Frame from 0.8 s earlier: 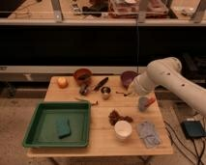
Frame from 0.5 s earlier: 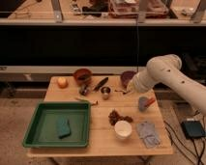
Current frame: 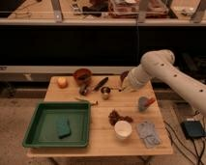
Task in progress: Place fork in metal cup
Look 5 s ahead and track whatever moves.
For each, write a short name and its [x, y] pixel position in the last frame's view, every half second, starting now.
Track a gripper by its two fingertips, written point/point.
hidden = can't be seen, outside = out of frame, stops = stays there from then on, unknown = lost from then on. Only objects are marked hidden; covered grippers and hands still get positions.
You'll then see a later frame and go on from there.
small dark fork: [117, 89] [113, 88] [112, 88] [111, 89] [110, 89] [109, 89] [108, 90] [107, 90] stops
robot's right gripper: [124, 89]/[123, 88] [120, 87]/[120, 86] [117, 87]/[116, 86] [116, 88]/[116, 86] [117, 88]/[116, 87] [116, 88]/[116, 87] [115, 88]/[114, 87] [113, 87]/[113, 86] [112, 88]/[112, 87] stops

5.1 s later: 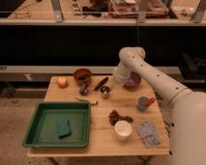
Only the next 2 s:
robot's right gripper: [112, 89]/[111, 87] [112, 89]/[111, 87] [112, 89]/[111, 87] [115, 93]/[108, 83] [116, 95]/[107, 82]

